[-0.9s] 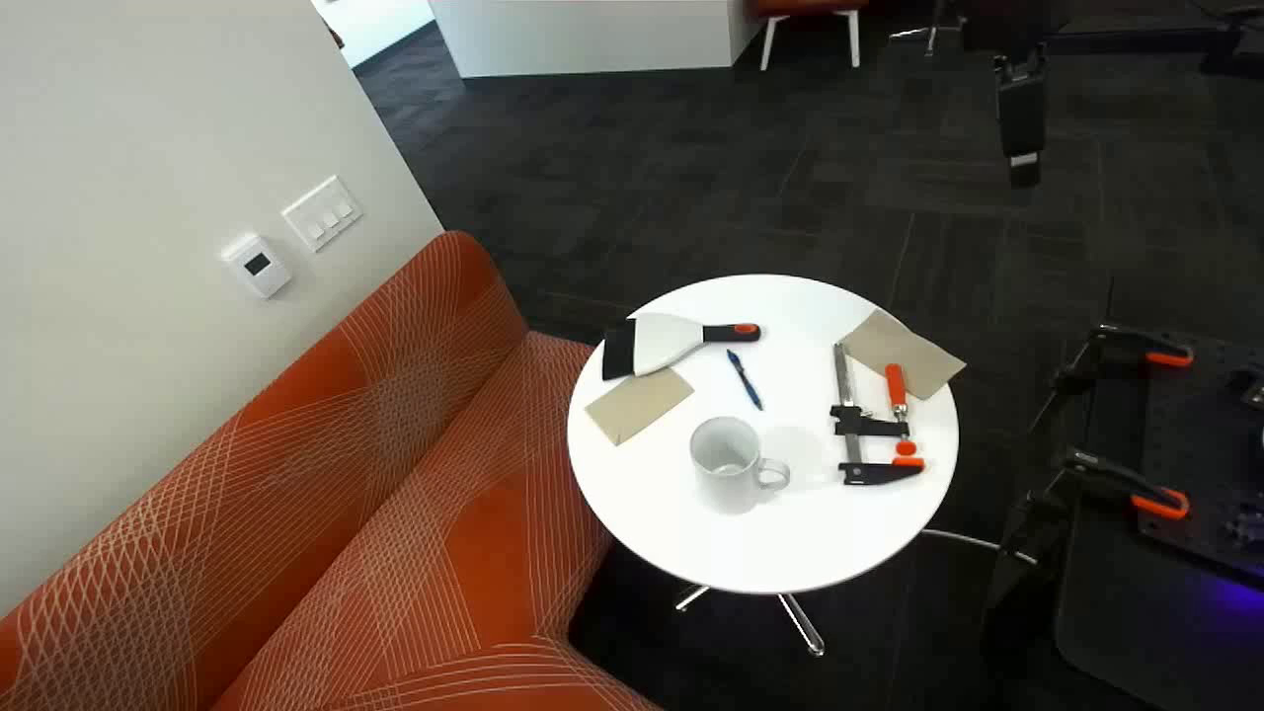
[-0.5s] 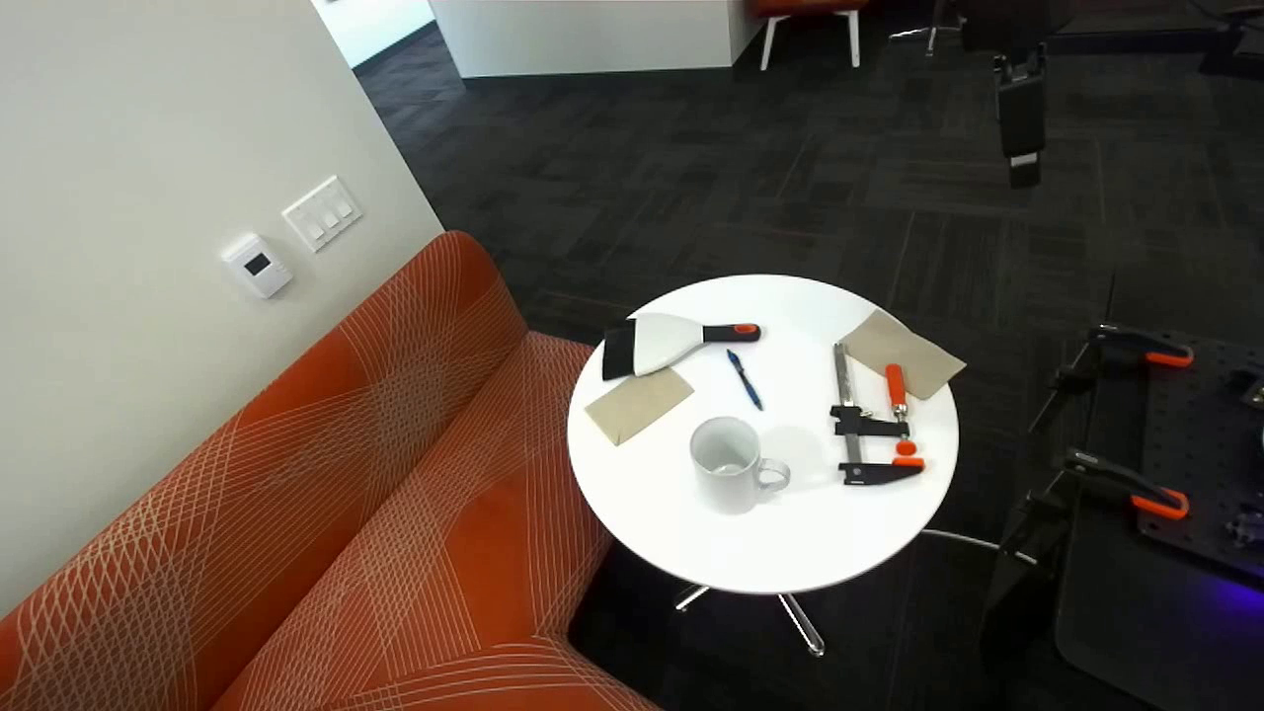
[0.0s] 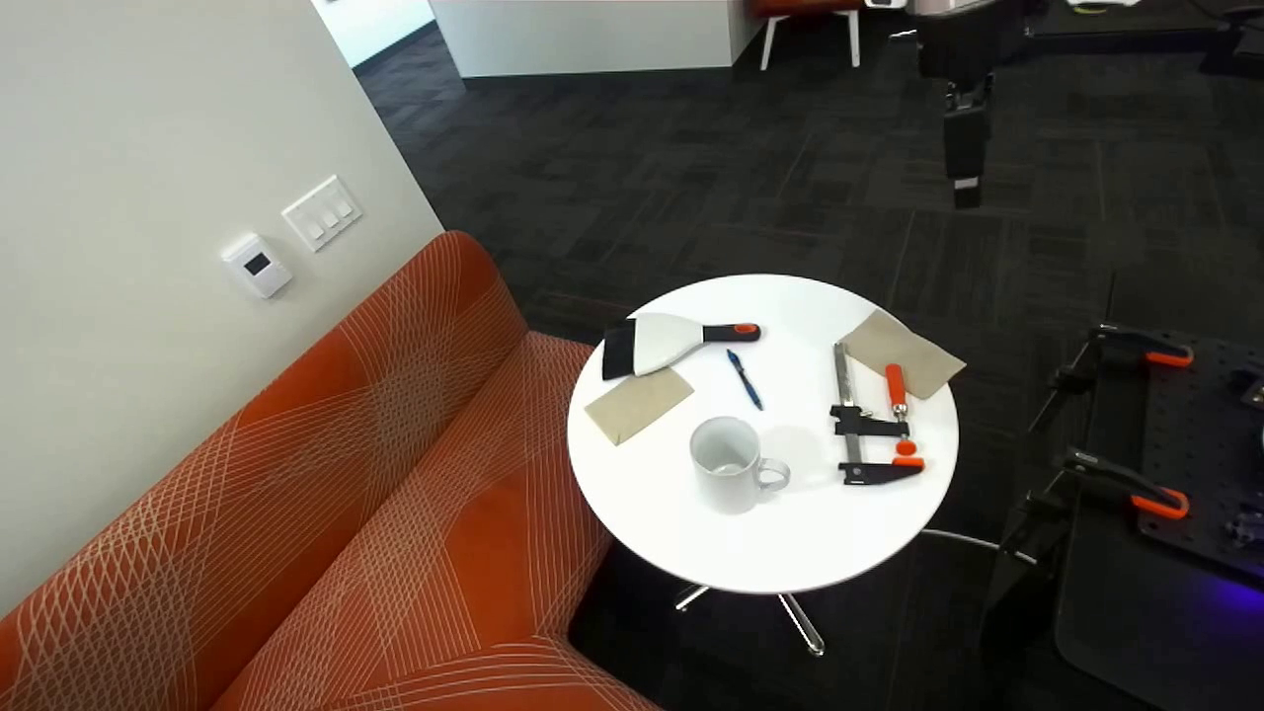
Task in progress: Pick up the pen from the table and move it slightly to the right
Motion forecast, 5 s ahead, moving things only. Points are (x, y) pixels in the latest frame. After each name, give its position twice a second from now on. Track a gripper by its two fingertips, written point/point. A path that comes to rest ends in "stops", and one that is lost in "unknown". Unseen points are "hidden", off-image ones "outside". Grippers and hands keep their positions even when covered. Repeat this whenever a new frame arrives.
gripper: (969, 157)/(966, 202) (866, 220)/(839, 258) (806, 268)/(764, 300) (778, 298)/(735, 326) (776, 299)/(732, 327) (766, 316)/(721, 340) (765, 333)/(720, 355) (763, 342)/(718, 363) (762, 348)/(717, 369) (750, 358)/(727, 368) (741, 360)/(733, 363)

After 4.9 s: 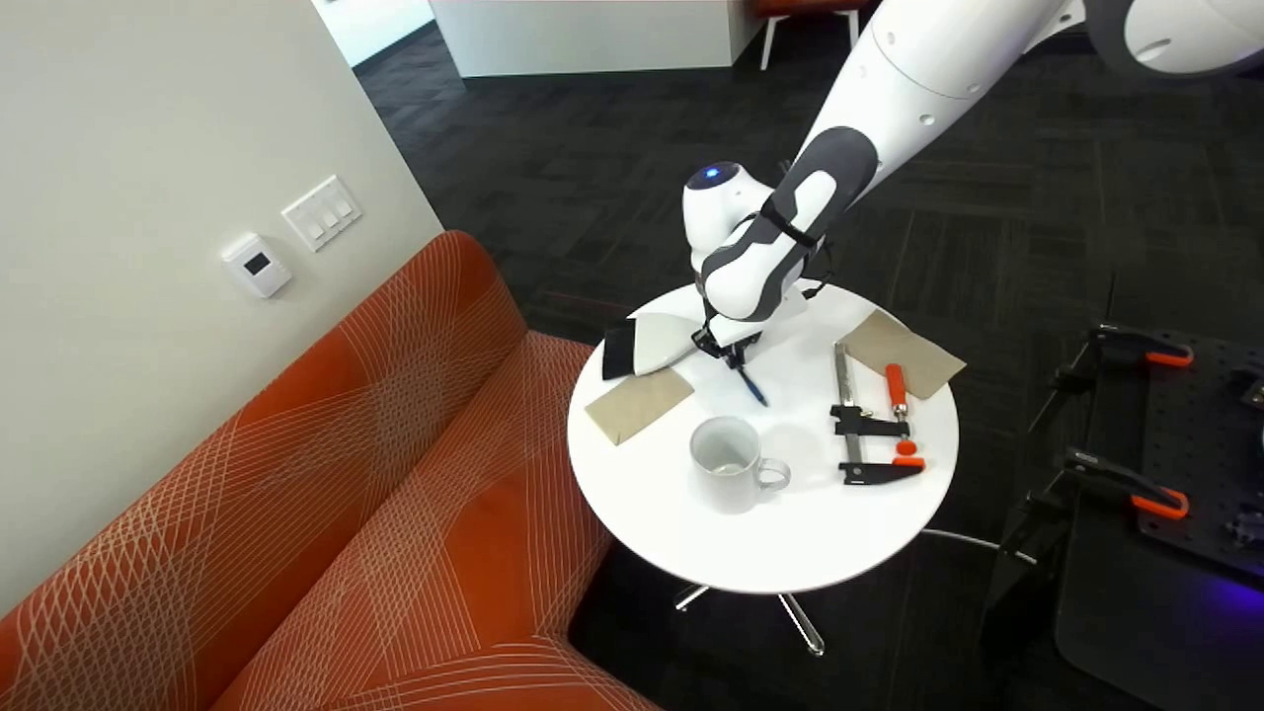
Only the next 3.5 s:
blue pen: (749, 379) (755, 367) (777, 343) (793, 314) (806, 312) (804, 316) (792, 314) (792, 314)
gripper: (741, 361)/(733, 364) (749, 348)/(741, 351) (781, 324)/(771, 325) (806, 294)/(796, 293) (824, 293)/(815, 291) (822, 300)/(814, 297) (829, 300)/(796, 289) (830, 292)/(785, 275)

